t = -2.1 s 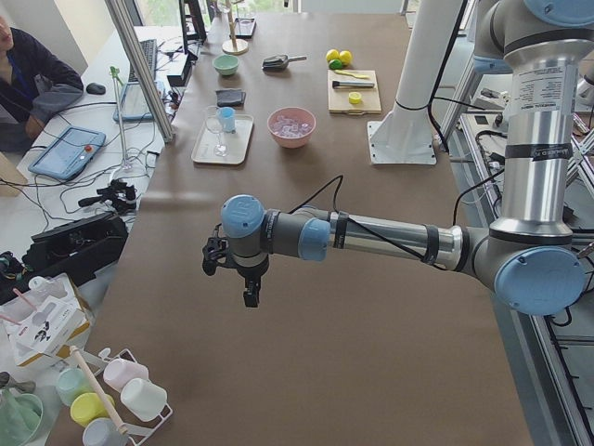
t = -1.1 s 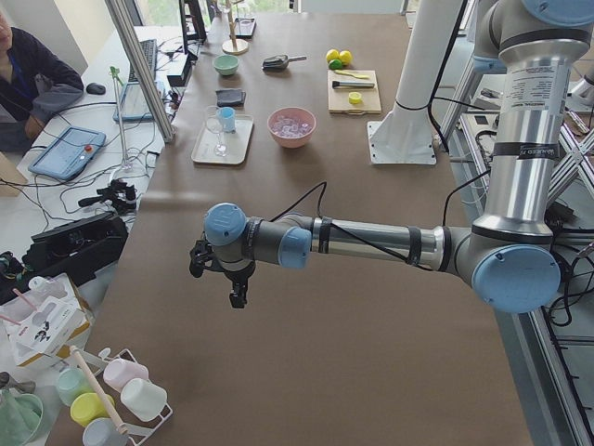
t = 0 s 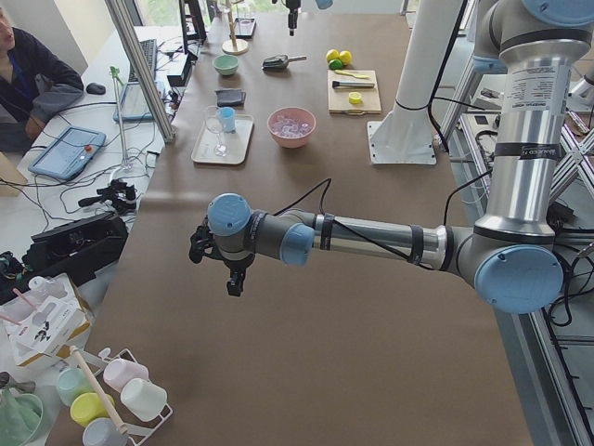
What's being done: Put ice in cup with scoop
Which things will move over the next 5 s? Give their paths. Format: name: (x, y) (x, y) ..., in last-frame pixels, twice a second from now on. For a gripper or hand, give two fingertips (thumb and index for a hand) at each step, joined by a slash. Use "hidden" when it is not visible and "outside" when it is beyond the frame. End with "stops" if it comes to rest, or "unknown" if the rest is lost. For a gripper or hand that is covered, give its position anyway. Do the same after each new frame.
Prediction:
metal scoop: (279, 62) (279, 62) (279, 62) (280, 60) (280, 58) (277, 49) (269, 37) (272, 42) (281, 51) (286, 59) (288, 66)
human hand: (29, 128)/(34, 138) (29, 128)/(34, 138) (29, 128)/(34, 138) (29, 128)/(34, 138) (29, 128)/(34, 138) (26, 127)/(32, 138) (15, 114)/(19, 124) (4, 94)/(1, 102) (2, 89)/(0, 97) outside outside
robot's left gripper: (239, 289)/(247, 258) (241, 264)/(255, 238) (263, 229)/(281, 211) (286, 200)/(307, 190) (293, 181)/(313, 173) (295, 172)/(315, 167) (295, 163)/(316, 159) (299, 157)/(319, 153) (297, 157)/(317, 153) (291, 154)/(311, 151) (279, 156)/(299, 153)
robot's right gripper: (292, 39)/(295, 32) (297, 55)/(296, 48) (301, 63)/(298, 56) (300, 67)/(298, 60) (300, 67)/(299, 65) (301, 52)/(300, 51) (290, 44)/(289, 43) (287, 44)/(285, 42) (294, 47)/(290, 45) (307, 47)/(302, 46) (307, 44)/(302, 44)

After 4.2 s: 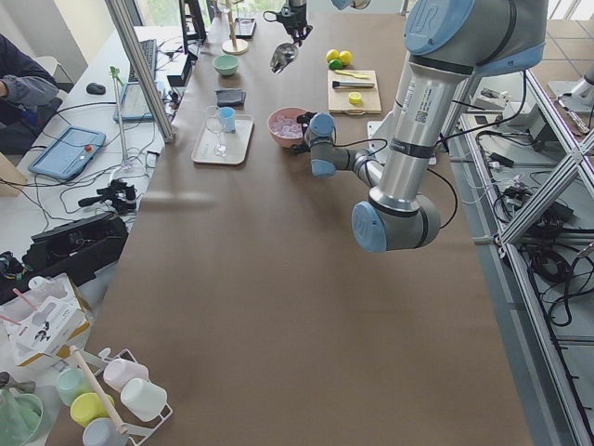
metal scoop: (285, 55) (287, 62) (289, 70) (291, 77) (291, 87) (290, 95) (289, 99) (289, 101) stops
robot's left gripper: (295, 155)/(315, 151) (287, 155)/(306, 152) (276, 157)/(296, 155) (277, 157)/(298, 155) (278, 154)/(298, 152) (278, 151)/(298, 149) (280, 151)/(300, 150) stops
robot's right gripper: (300, 49)/(296, 47) (309, 45)/(305, 44) (303, 48)/(298, 48) (296, 55)/(291, 56) (295, 63)/(290, 64) (293, 69)/(288, 70) (291, 75)/(287, 75) (292, 78)/(287, 79) (291, 88)/(287, 89) (294, 91)/(290, 91) (296, 90)/(292, 90)

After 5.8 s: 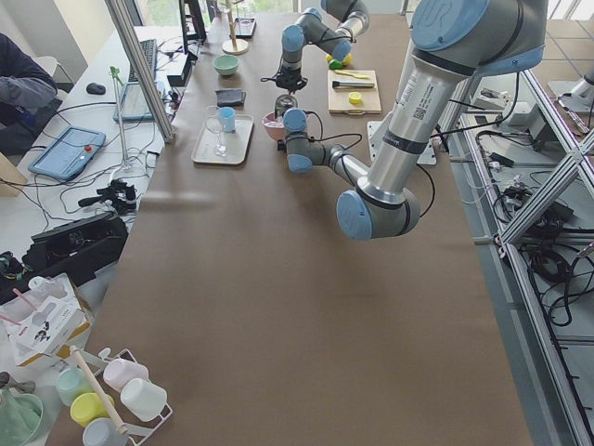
metal scoop: (286, 104) (288, 100) (290, 94) (293, 88) (296, 81) (292, 77) (281, 74) (263, 74) (244, 73) (240, 76) (240, 79)
robot's left gripper: (286, 151)/(306, 150) (286, 151)/(307, 150) (287, 151)/(307, 150) (287, 152)/(308, 150) (286, 151)/(307, 149) (285, 153)/(306, 151) (281, 154)/(302, 153) (257, 168)/(279, 165) (228, 189)/(252, 183) (222, 231)/(242, 213) (226, 271)/(238, 243)
robot's right gripper: (294, 97)/(289, 96) (296, 94)/(292, 92) (296, 93)/(292, 92) (299, 90)/(295, 89) (300, 85)/(296, 84) (300, 83)/(296, 81) (293, 73)/(289, 71) (280, 76)/(278, 74) (270, 75)/(269, 72) stops

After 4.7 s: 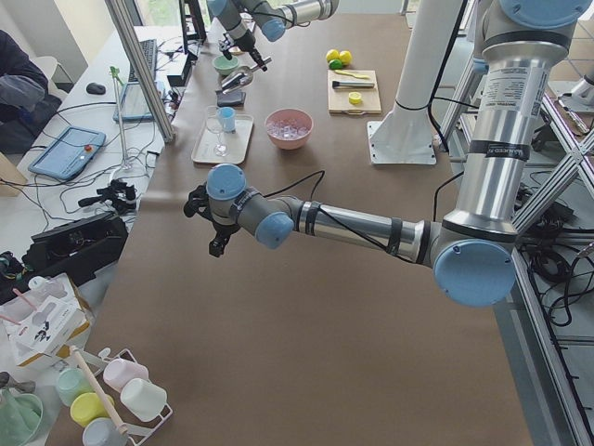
metal scoop: (239, 78) (241, 79) (242, 81) (245, 78) (249, 74) (252, 71) (265, 59) (278, 48) (286, 50) (290, 53) (290, 55)
human hand: outside outside outside outside outside (2, 97)/(0, 108) (10, 112)/(13, 122) (19, 127)/(26, 137) stops
robot's left gripper: (220, 250)/(236, 226) (239, 290)/(247, 260) (253, 312)/(256, 281) (251, 328)/(260, 296) (253, 339)/(261, 306) stops
robot's right gripper: (267, 73)/(265, 70) (268, 71)/(266, 69) (267, 69)/(265, 67) (266, 70)/(264, 68) (267, 70)/(265, 68) (281, 60)/(278, 58) (299, 46)/(298, 44) (304, 56)/(304, 53) (308, 60)/(308, 58) (312, 61)/(312, 59) (310, 65)/(310, 63)

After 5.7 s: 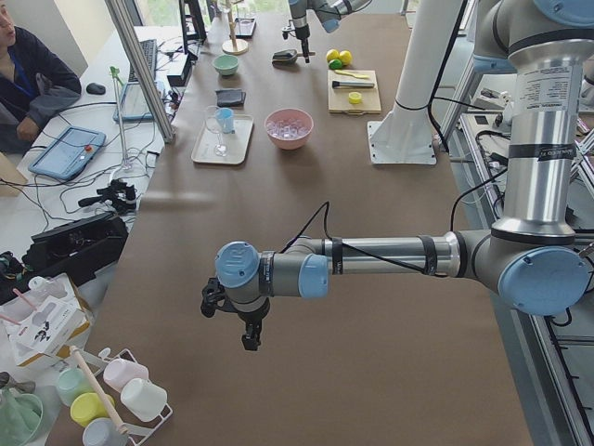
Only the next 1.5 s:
human hand: (21, 129)/(29, 139) (15, 121)/(18, 131) (9, 112)/(8, 122) (5, 107)/(1, 116)
robot's right gripper: (308, 65)/(308, 58) (302, 50)/(304, 43) (293, 11)/(294, 4) (300, 0)/outside

